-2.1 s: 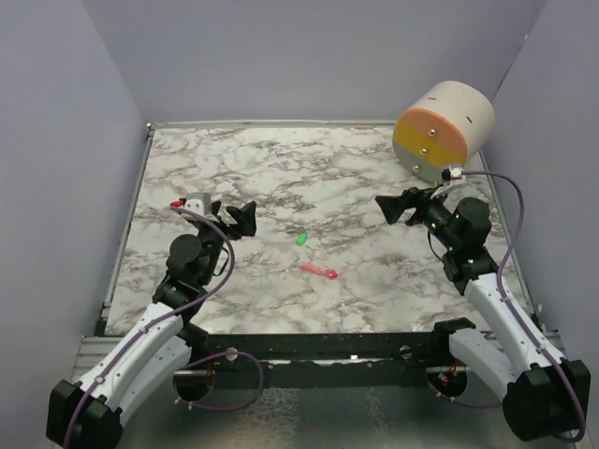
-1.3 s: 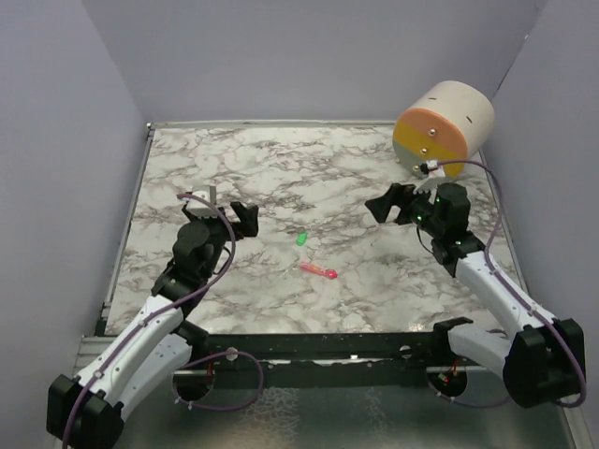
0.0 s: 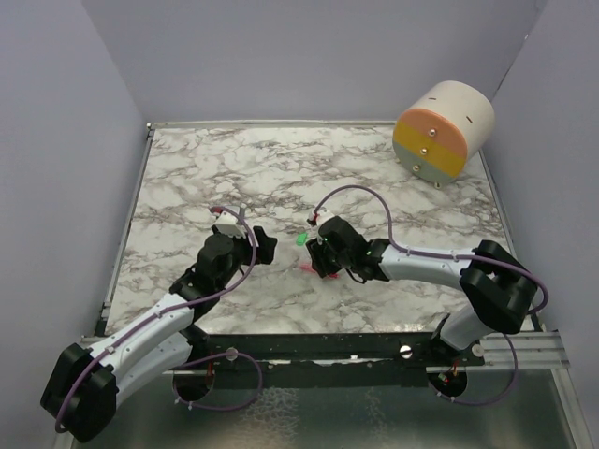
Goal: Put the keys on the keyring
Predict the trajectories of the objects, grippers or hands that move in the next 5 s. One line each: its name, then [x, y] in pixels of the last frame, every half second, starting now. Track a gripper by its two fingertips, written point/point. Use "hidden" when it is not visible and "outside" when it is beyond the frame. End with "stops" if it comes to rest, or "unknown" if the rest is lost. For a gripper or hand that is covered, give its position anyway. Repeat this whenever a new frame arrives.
keyring with pink strap: [317, 270] [317, 270] [317, 270] [319, 265] [323, 261] [324, 255] [315, 246] [310, 241] stops
robot's left gripper: [249, 236]/[276, 238] [262, 243]/[288, 247] [272, 246]/[298, 252] [271, 247]/[298, 252] [273, 245]/[299, 251] [282, 234]/[308, 241] [285, 240]/[309, 249] [281, 232]/[305, 242] [287, 227]/[311, 236] [294, 224]/[311, 231] [297, 225]/[309, 229]
robot's right gripper: [313, 266]/[324, 259] [320, 270]/[327, 266] [325, 275]/[331, 272] [327, 273]/[328, 272] [325, 260]/[326, 259] [321, 248]/[322, 247] [312, 234]/[314, 234] [307, 225]/[308, 225] [304, 225]/[305, 225] stops

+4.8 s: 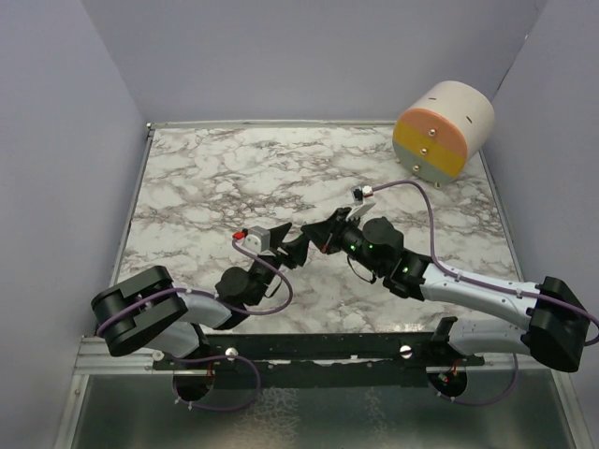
keyring with pink strap: [307, 240] [304, 242] [302, 243] [300, 248] [300, 254] [301, 257] stops
robot's left gripper: [293, 222]/[311, 230] [302, 227]/[304, 228] [299, 227]/[299, 228] [302, 234]/[303, 234] [303, 241]/[304, 241] [304, 242]/[305, 242] [307, 245]/[308, 245] stops
robot's right gripper: [303, 227]/[304, 227] [303, 229]/[304, 228] [310, 225]/[313, 224] [315, 230]/[332, 224] [309, 242]/[326, 230] [307, 254]/[323, 241] [309, 251]/[326, 239] [311, 247]/[328, 236] [313, 244]/[330, 233] [315, 241]/[332, 230] [318, 238]/[337, 228]

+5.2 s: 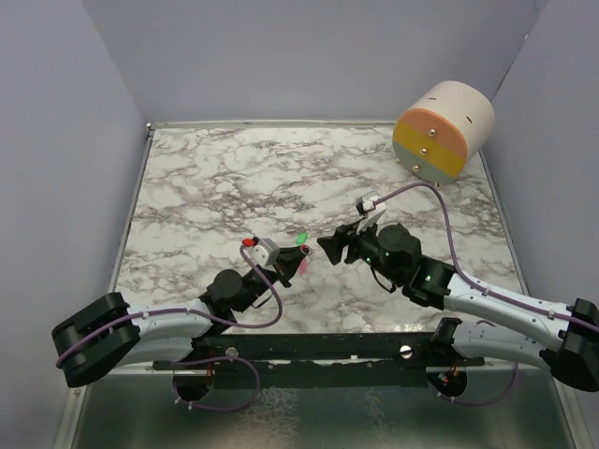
keyring with pink strap: [303, 260] [305, 262] [310, 262] [311, 264] [312, 263] [317, 259] [324, 250] [326, 248] [329, 245] [333, 244] [335, 248]
robot's left gripper: [308, 248]/[308, 248] [314, 246]/[314, 247] [318, 249]/[319, 250] [319, 252]/[319, 253] [320, 251]/[321, 251] [319, 252]/[321, 253] [314, 247]/[326, 258] [303, 241]/[315, 249] [286, 235]/[299, 238] [287, 225]/[304, 229] [297, 215]/[312, 221]
robot's right gripper: [318, 239]/[337, 228] [313, 252]/[326, 239] [315, 254]/[324, 244] [316, 255]/[324, 246] [317, 255]/[322, 250] [322, 252]/[323, 250] [325, 247]/[326, 245] [326, 245]/[327, 244] [331, 240]/[332, 239] [335, 234]/[336, 233] [342, 237]/[343, 237]

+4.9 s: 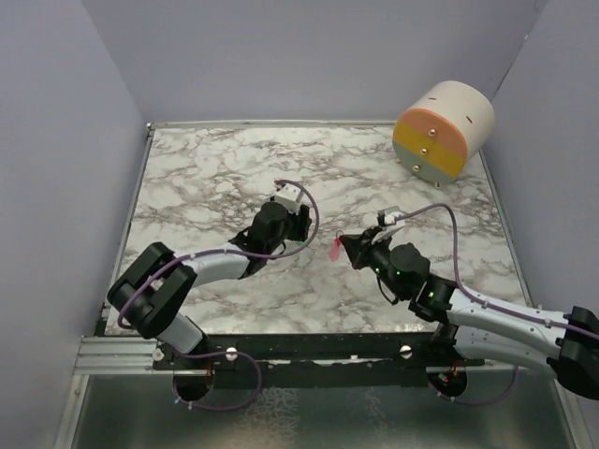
robot's left gripper: [294, 214]/[310, 219] [291, 222]/[307, 229] [297, 228]/[313, 235] [296, 235]/[312, 242] [300, 240]/[317, 248] [291, 222]/[305, 227] [296, 225]/[305, 229] [298, 224]/[306, 228] [300, 225]/[307, 230] stops

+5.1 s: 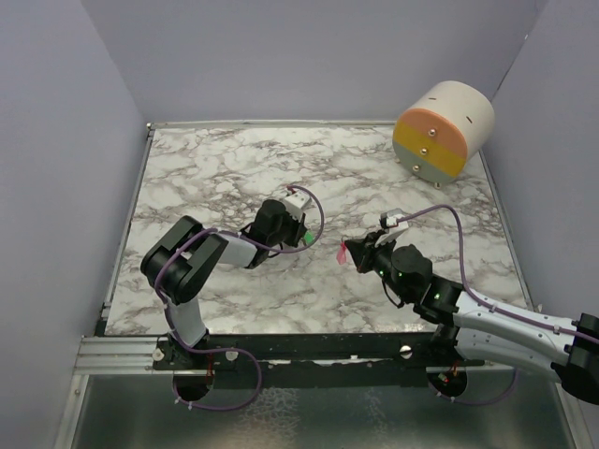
key with green tag: [308, 239] [309, 236] [312, 235] [316, 242] [319, 245] [319, 245] [318, 244] [320, 244] [322, 245] [322, 245] hidden
keyring with pink strap: [342, 251] [340, 251] [336, 251] [327, 252] stops
robot's left gripper: [304, 227]/[306, 228] [306, 227]/[306, 227] [309, 227]/[310, 227] [317, 233]/[317, 233] [320, 238]/[320, 238] [322, 242]/[322, 243] [319, 235]/[320, 235] [322, 238]/[322, 239] [323, 239]/[323, 240] stops
robot's right gripper: [346, 241]/[348, 240] [345, 242]/[346, 242] [340, 240]/[342, 240] [329, 242]/[330, 241] stops

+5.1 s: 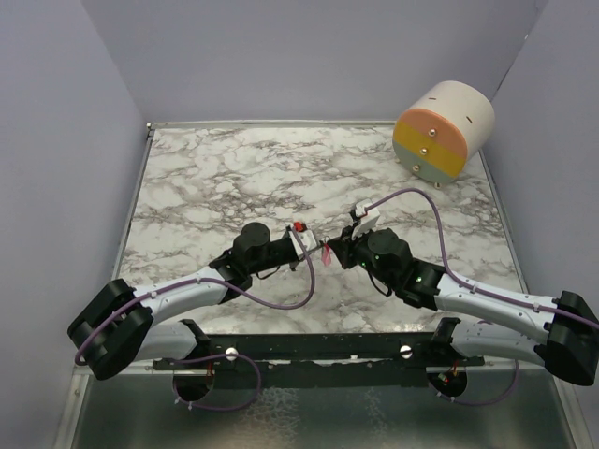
key with green tag: hidden hidden hidden hidden [338, 231] [334, 234] [330, 238] [329, 239] [325, 241] stops
keyring with pink strap: [326, 253] [329, 256] [336, 251] [338, 242] [343, 235] [339, 235] [336, 238] [336, 239] [335, 242] stops
robot's left gripper: [325, 243]/[325, 244] [326, 246]/[326, 246] [332, 238]/[332, 238] [334, 233]/[336, 235] [328, 223]/[333, 232] [322, 216]/[329, 226] [327, 219]/[333, 229] [328, 220]/[334, 230] [327, 217]/[332, 228] [328, 219]/[333, 229] [332, 225]/[333, 225]
robot's right gripper: [328, 241]/[330, 240] [329, 241]/[331, 240] [332, 234]/[333, 233] [338, 229]/[339, 228] [344, 220]/[346, 219] [338, 225]/[339, 223] [335, 228]/[336, 227] [335, 230]/[336, 228] [334, 231]/[335, 230] stops

